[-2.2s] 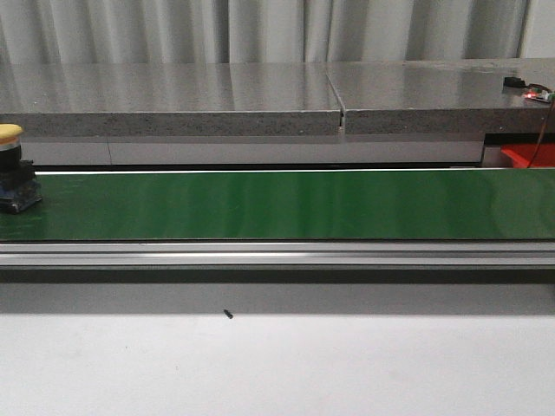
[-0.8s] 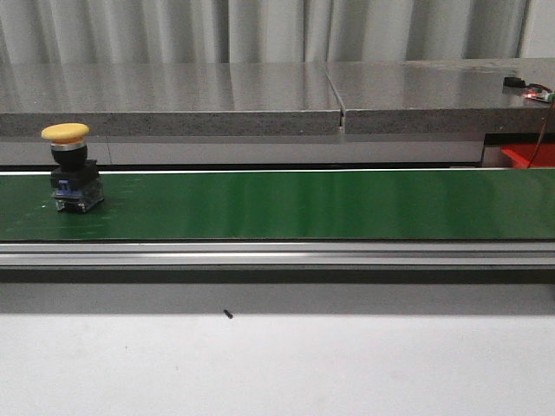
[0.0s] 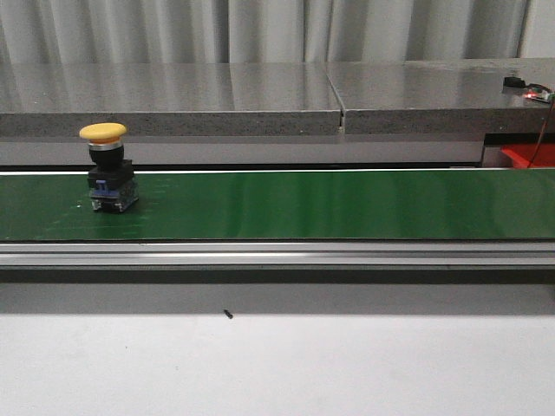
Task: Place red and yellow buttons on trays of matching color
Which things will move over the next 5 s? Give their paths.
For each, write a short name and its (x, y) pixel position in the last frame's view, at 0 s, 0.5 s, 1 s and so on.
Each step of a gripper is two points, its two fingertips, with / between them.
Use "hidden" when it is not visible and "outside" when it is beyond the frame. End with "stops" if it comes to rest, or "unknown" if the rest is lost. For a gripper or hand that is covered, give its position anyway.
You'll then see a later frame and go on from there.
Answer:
yellow mushroom push button: (109, 168) (134, 168) (157, 167) (182, 167) (205, 167) (228, 167) (250, 167) (271, 167) (292, 166) (315, 166) (341, 166)

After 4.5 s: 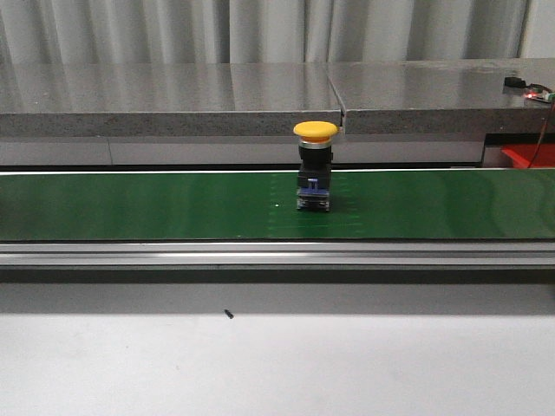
yellow mushroom push button: (315, 166) (341, 166) (367, 166) (394, 166) (419, 166) (444, 165) (468, 165) (487, 165) hidden hidden hidden
yellow mushroom push button with yellow tab: hidden hidden hidden (4, 171) (21, 170) (40, 170) (63, 170) (86, 169) (111, 169) (136, 169) (160, 169)
robot's right gripper: outside outside outside outside outside outside outside (482, 120)/(546, 122) (483, 154)/(516, 155) outside outside

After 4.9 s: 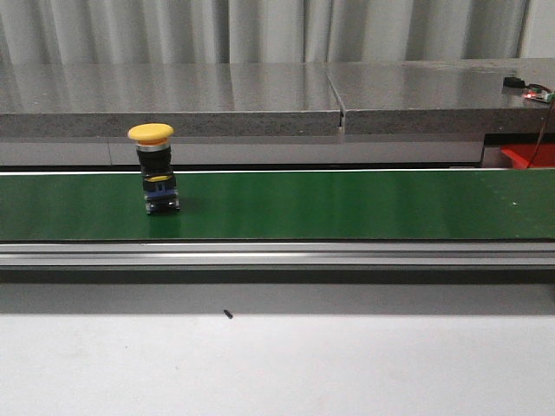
yellow mushroom push button with yellow tab: (155, 169) (180, 169) (205, 169) (228, 169) (250, 168) (273, 168) (298, 168) (324, 167) (351, 167) (369, 166) (373, 166)
robot's right gripper: outside outside outside outside outside outside (454, 125)/(505, 124) (357, 135)/(402, 133) (343, 137)/(388, 136) (347, 149)/(378, 149) (408, 108)/(440, 110)

